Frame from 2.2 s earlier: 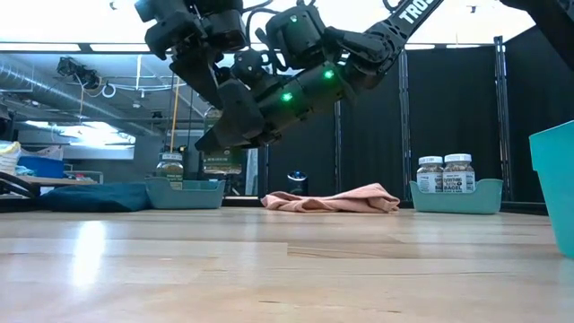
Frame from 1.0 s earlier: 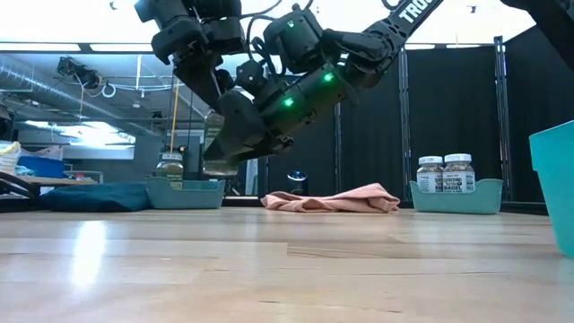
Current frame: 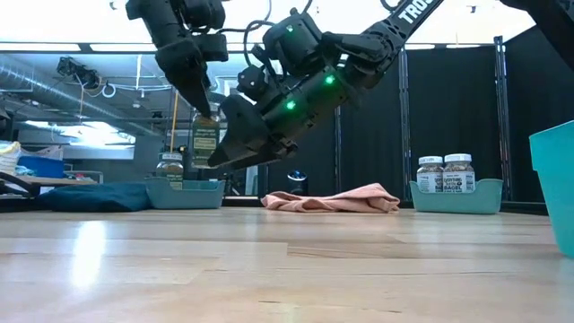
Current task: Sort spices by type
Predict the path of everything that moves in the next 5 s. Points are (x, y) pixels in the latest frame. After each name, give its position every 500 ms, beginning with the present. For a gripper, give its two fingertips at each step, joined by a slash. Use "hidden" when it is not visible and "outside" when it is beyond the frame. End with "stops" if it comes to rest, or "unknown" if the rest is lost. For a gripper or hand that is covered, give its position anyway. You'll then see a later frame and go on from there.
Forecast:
spice jar with green label: (207, 135) (209, 133) (204, 135) (201, 138) (203, 149) (200, 167) (202, 176) (199, 181) stops
robot's left gripper: (211, 119)/(209, 115) (205, 119)/(210, 118) (202, 119)/(210, 118) (200, 121)/(208, 117) (202, 133)/(211, 130) (196, 154)/(204, 152) (200, 162)/(209, 160) (197, 167)/(206, 165) (195, 168)/(205, 165) stops

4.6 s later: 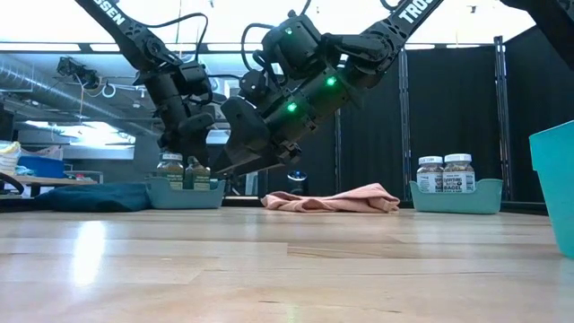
robot's left gripper: (194, 168)/(207, 165) (193, 167)/(206, 163) (196, 159)/(209, 154) (209, 137)/(222, 128) (225, 71)/(233, 52) outside outside outside outside outside outside
robot's right gripper: (214, 168)/(233, 173) (214, 168)/(233, 173) (214, 168)/(233, 173) (214, 168)/(233, 173) (197, 136)/(216, 147) (188, 38)/(201, 67) outside outside outside outside outside

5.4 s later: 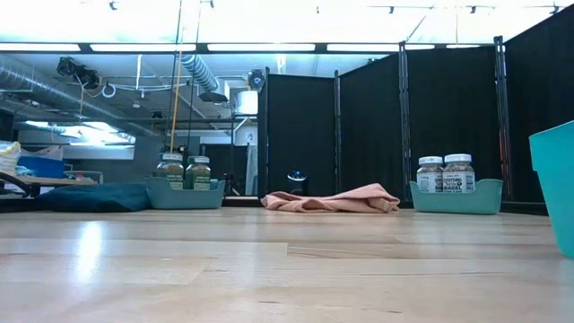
robot's left gripper: outside outside outside outside (147, 22)/outside outside (162, 72)/(153, 35) (159, 80)/(156, 51) (153, 120)/(163, 101) (162, 104)/(154, 75) (153, 74)/(128, 35)
robot's right gripper: outside outside outside outside outside/(478, 28) outside/(481, 29) outside/(487, 27) outside/(493, 19) outside/(496, 15) outside/(493, 27) (499, 9)/(461, 46)

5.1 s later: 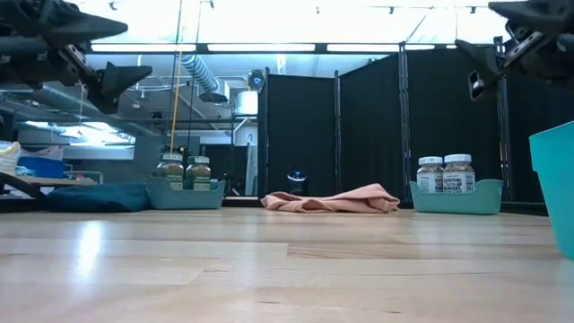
robot's left gripper: (151, 71)/(125, 30) (149, 74)/(125, 36) (150, 85)/(130, 50) stops
robot's right gripper: (489, 13)/(455, 48) (467, 74)/(443, 89) (464, 85)/(439, 100) stops

